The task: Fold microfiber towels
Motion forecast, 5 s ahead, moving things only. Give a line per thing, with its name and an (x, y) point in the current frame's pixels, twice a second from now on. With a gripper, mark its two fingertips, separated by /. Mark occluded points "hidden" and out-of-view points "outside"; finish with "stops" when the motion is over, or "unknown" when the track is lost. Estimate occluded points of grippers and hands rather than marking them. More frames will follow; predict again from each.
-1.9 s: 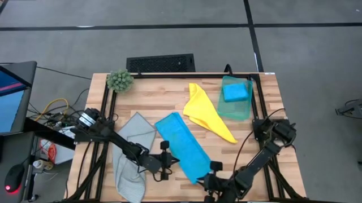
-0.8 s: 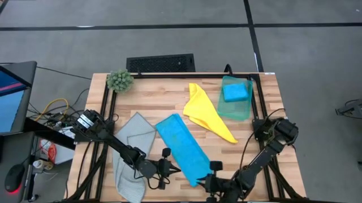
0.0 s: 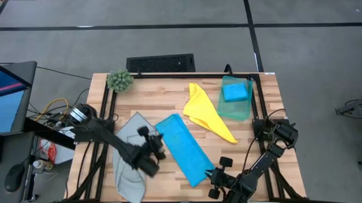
robot's left gripper: (163, 133)/(163, 133) (164, 123)/(164, 123) (170, 120)/(170, 120) (180, 112)/(180, 112) (172, 148)/(172, 148) (163, 163)/(163, 163) (163, 166)/(163, 166) (162, 168)/(162, 168) (161, 169)/(161, 169) (159, 173)/(159, 173) (158, 174)/(158, 174)
robot's right gripper: (205, 172)/(206, 170) (204, 175)/(205, 172) (204, 174)/(205, 171) (201, 169)/(202, 167) (202, 169)/(203, 167) (194, 168)/(195, 166) (192, 163)/(192, 163) (188, 156)/(188, 156) (194, 173)/(194, 173) (189, 177)/(189, 177) (172, 172)/(172, 171)

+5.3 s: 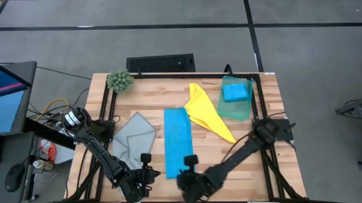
blue microfiber towel: (179, 143) (179, 143) (179, 143) (179, 143) (179, 143) (180, 147) (180, 150) (180, 143) (180, 139) (180, 137) (180, 135)
robot's left gripper: (160, 173)/(160, 173) (167, 176)/(165, 183) (169, 174)/(167, 181) (170, 173)/(168, 179) (169, 174)/(169, 175) (169, 178)/(169, 178) (167, 181)/(167, 181) (166, 153)/(166, 154) (165, 134)/(165, 134) (167, 129)/(167, 129) (169, 123)/(169, 123)
robot's right gripper: (181, 175)/(181, 174) (195, 183)/(195, 178) (190, 181)/(190, 174) (192, 178)/(191, 172) (192, 175)/(192, 172) (193, 178)/(193, 178) (191, 182)/(191, 182) (193, 154)/(193, 154) (192, 137)/(192, 136) (193, 132)/(193, 132) (193, 126)/(193, 125)

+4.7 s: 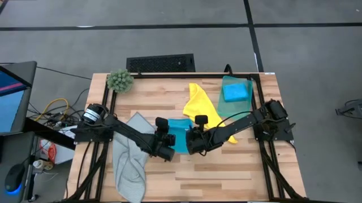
blue microfiber towel: (180, 136) (180, 135) (180, 134) (180, 133) (179, 132) (179, 131) (179, 131) (179, 132) (177, 136) (176, 142) (176, 143)
robot's left gripper: (167, 126)/(167, 126) (168, 123)/(168, 123) (168, 119)/(168, 119) (166, 118)/(166, 118) (168, 114)/(168, 116) (168, 119)/(168, 123) (170, 137)/(170, 140) (169, 144)/(169, 144) (168, 149)/(168, 149) (170, 158)/(170, 158) (167, 162)/(166, 167)
robot's right gripper: (193, 130)/(193, 129) (192, 124)/(192, 124) (192, 122)/(192, 121) (192, 121)/(192, 118) (191, 124)/(192, 119) (192, 133)/(193, 128) (189, 144)/(189, 140) (187, 147)/(187, 143) (189, 151)/(189, 147) (189, 162)/(189, 158) (185, 167)/(184, 159)

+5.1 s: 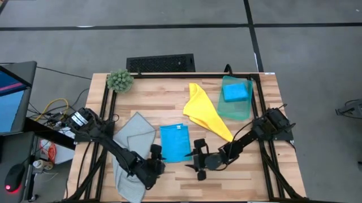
blue microfiber towel: (176, 143) (176, 143) (176, 143) (176, 146) (176, 148) (176, 144) (178, 134) (179, 135) (180, 146) stops
robot's left gripper: (166, 160)/(165, 166) (165, 160)/(164, 167) (166, 158)/(166, 165) (166, 157)/(166, 163) (167, 164)/(167, 164) (168, 160)/(168, 160) (168, 143)/(168, 144) (168, 142)/(168, 143) (170, 162)/(170, 163) (170, 151)/(170, 152) (173, 143)/(173, 144)
robot's right gripper: (185, 166)/(185, 156) (186, 162)/(185, 154) (184, 164)/(183, 157) (185, 164)/(184, 157) (186, 164)/(185, 162) (184, 153)/(184, 151) (182, 137)/(182, 136) (184, 142)/(184, 141) (190, 165)/(190, 165) (185, 150)/(186, 149) (190, 145)/(190, 145)

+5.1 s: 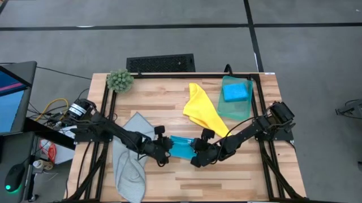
robot's left gripper: (174, 142)/(174, 143) (174, 136)/(175, 139) (175, 138)/(175, 144) (179, 143)/(179, 149) (180, 143)/(180, 149) (181, 140)/(182, 146) (181, 136)/(181, 142) (181, 137)/(182, 143) (183, 136)/(183, 142) (181, 133)/(182, 138) (180, 135)/(181, 140)
robot's right gripper: (190, 145)/(191, 144) (191, 143)/(192, 141) (193, 142)/(194, 139) (194, 142)/(196, 138) (191, 145)/(194, 142) (192, 148)/(194, 145) (191, 147)/(193, 144) (190, 158)/(191, 154) (193, 146)/(195, 143) (195, 143)/(198, 140) (197, 146)/(199, 142)

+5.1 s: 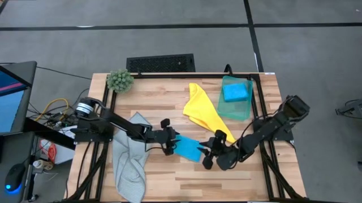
blue microfiber towel: (187, 148) (186, 149) (184, 148) (187, 145) (196, 136) (212, 121) (229, 106) (234, 103) (235, 105) stops
robot's left gripper: (180, 135)/(181, 140) (174, 138)/(175, 144) (169, 143)/(169, 149) (168, 143)/(169, 149) (167, 145)/(168, 151) (167, 145)/(167, 151) stops
robot's right gripper: (197, 147)/(199, 143) (190, 147)/(194, 139) (190, 150)/(194, 143) (191, 148)/(191, 147) (199, 135)/(200, 134) (218, 109)/(218, 109) (235, 101)/(235, 101) (238, 101)/(239, 101) (236, 105)/(237, 104) stops

